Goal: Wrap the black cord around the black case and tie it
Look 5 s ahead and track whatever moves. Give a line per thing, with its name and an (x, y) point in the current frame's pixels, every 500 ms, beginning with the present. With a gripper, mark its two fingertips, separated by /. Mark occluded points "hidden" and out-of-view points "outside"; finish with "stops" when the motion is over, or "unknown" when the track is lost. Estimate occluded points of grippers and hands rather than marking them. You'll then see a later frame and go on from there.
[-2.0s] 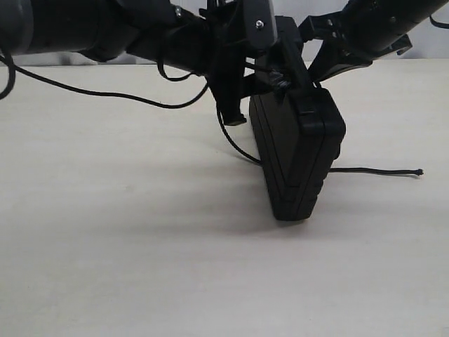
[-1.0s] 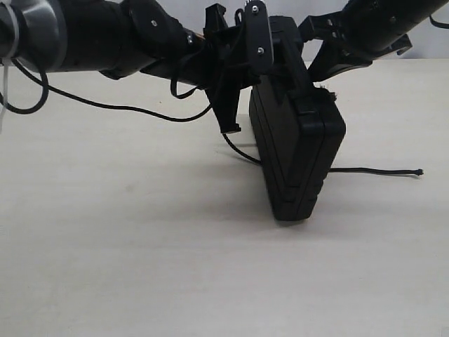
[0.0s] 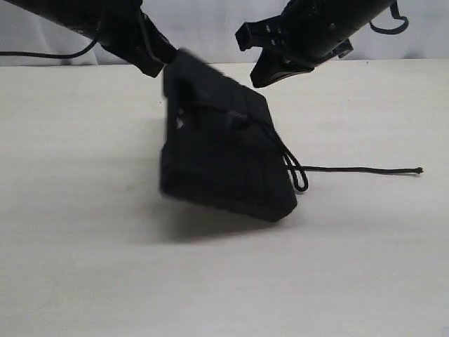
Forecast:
black case: (223, 144) (209, 158) (201, 166) stops
black cord: (298, 160) (289, 160) (284, 160) (284, 160) (284, 160) (281, 156) (278, 154) (282, 159) (282, 159) (268, 156) (255, 154)
robot's left gripper: (168, 48)/(175, 58) (217, 136)/(215, 151) (238, 129)/(235, 161) (225, 132)/(222, 163) (225, 133)/(221, 164) (201, 146)/(200, 149) (180, 146)/(180, 148) (189, 117)/(190, 142) (181, 117)/(183, 141) stops
robot's right gripper: (252, 83)/(254, 83) (335, 94)/(338, 94) (350, 167)/(369, 162) (364, 168)/(378, 155) (356, 181)/(366, 167) (370, 178)/(372, 176) (405, 169)/(407, 168) (387, 150)/(397, 145) (360, 153)/(378, 170) (326, 140)/(345, 146) (300, 139)/(305, 139)

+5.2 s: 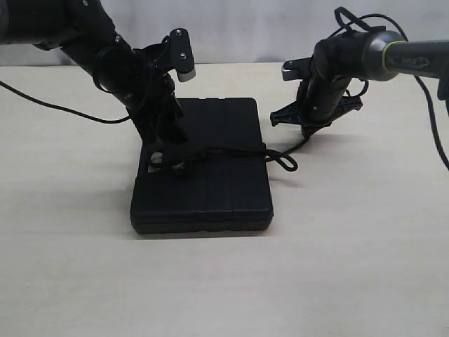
black case: (201, 166) (201, 166) (211, 164) (219, 162) stops
black cord: (249, 152) (249, 152) (258, 149) (264, 147) (263, 148) (261, 148) (256, 146) (255, 145) (258, 145) (258, 143) (258, 139)
robot's left gripper: (180, 117)/(183, 141) (178, 121)/(181, 145) (179, 121)/(181, 146) (197, 123)/(198, 147) (197, 123)/(198, 147) (197, 121)/(198, 146) (197, 121)/(198, 146) (205, 119)/(206, 143) (241, 141)/(237, 168) (237, 145)/(237, 145) (229, 114)/(229, 114)
robot's right gripper: (308, 139)/(310, 138) (315, 137)/(317, 136) (330, 88)/(332, 87) (349, 139)/(370, 141) (325, 130)/(348, 135) (322, 126)/(324, 126) (293, 122)/(295, 122) (299, 110)/(301, 109) (307, 139)/(310, 138) (310, 144)/(312, 143) (315, 131)/(317, 130)

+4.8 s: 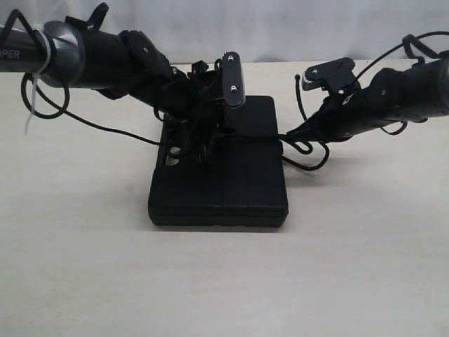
black cord: (257, 138) (260, 139) (260, 134) (260, 129) (248, 115) (239, 113) (236, 111) (237, 113) (242, 118) (242, 116) (237, 111)
robot's left gripper: (234, 128)/(234, 128) (221, 110)/(221, 110) (246, 119)/(249, 146) (243, 132)/(243, 135) (222, 83)/(223, 86) (205, 78)/(207, 81) (204, 84)/(206, 86) (195, 76)/(197, 79) (211, 82)/(213, 85) (212, 80)/(213, 83) (205, 70)/(207, 73)
robot's right gripper: (311, 133)/(314, 132) (319, 143)/(321, 143) (319, 145)/(321, 144) (319, 144)/(321, 143) (319, 139)/(321, 139) (290, 141)/(291, 140) (290, 134)/(292, 133) (290, 138)/(292, 136) (290, 134)/(292, 132) (289, 135)/(291, 134) (290, 138)/(292, 136)

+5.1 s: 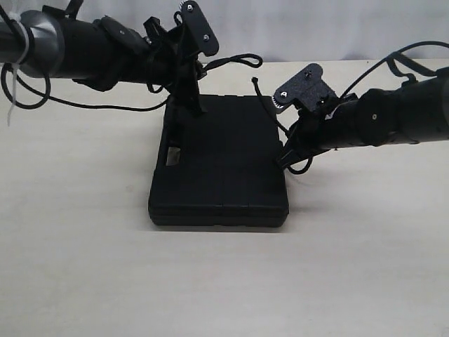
black cord: (236, 110) (236, 113) (238, 115) (239, 116) (239, 116) (239, 117) (239, 116) (242, 116) (247, 118) (247, 119) (251, 126)
robot's left gripper: (201, 71)/(203, 74) (199, 81)/(200, 84) (204, 86)/(205, 89) (216, 92)/(217, 95) (210, 88)/(211, 91) (212, 92)/(212, 95) (210, 90)/(210, 94) (211, 93)/(212, 97) (214, 99)/(214, 103) (215, 99)/(216, 107) (217, 102)/(217, 125)
robot's right gripper: (290, 138)/(292, 136) (289, 135)/(291, 133) (289, 135)/(291, 133) (289, 135)/(291, 133) (290, 137)/(291, 135) (290, 141)/(292, 139) (290, 140)/(292, 138) (291, 136)/(293, 134) (309, 131)/(311, 129) (309, 134)/(311, 133) (309, 134)/(311, 133)

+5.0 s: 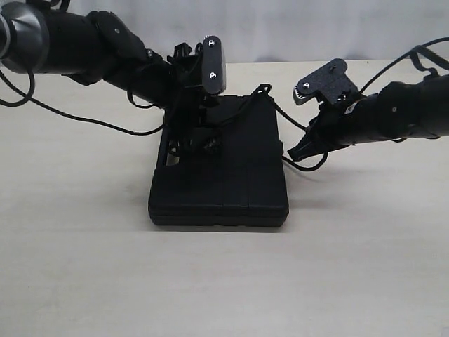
robot's left gripper: (217, 102)/(217, 125) (242, 99)/(249, 129) (233, 109)/(237, 124) (233, 106)/(234, 109) (226, 95)/(227, 97) (224, 103)/(224, 105) (218, 101)/(219, 104) (221, 101)/(221, 103) (236, 109)/(237, 111) (231, 103)/(232, 105) (232, 103)/(232, 106)
robot's right gripper: (309, 134)/(311, 133) (309, 134)/(311, 133) (309, 134)/(311, 133) (309, 134)/(311, 133) (309, 138)/(311, 137) (309, 136)/(311, 135) (309, 140)/(311, 139) (310, 137)/(312, 135) (310, 138)/(312, 137) (297, 141)/(299, 140) (292, 127)/(313, 117)

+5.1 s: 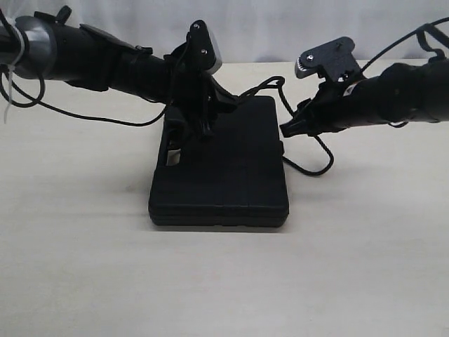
black cord: (255, 119) (256, 120) (257, 121) (255, 123) (252, 123) (251, 121) (251, 126) (254, 133) stops
robot's left gripper: (233, 104)/(233, 106) (238, 107)/(238, 110) (238, 108)/(238, 110) (232, 112)/(232, 114) (239, 106)/(240, 108) (222, 98)/(223, 101) (222, 111)/(223, 113) (236, 131)/(236, 133) (226, 134)/(226, 137) (236, 151)/(235, 154) (241, 148)/(240, 151)
robot's right gripper: (294, 121)/(315, 111) (291, 129)/(311, 121) (300, 124)/(302, 122) (282, 130)/(284, 129) (282, 136)/(284, 134) (283, 141)/(284, 139) (282, 140)/(284, 138) (282, 138)/(284, 137) (281, 129)/(283, 128) (280, 113)/(282, 111) (269, 105)/(293, 93)

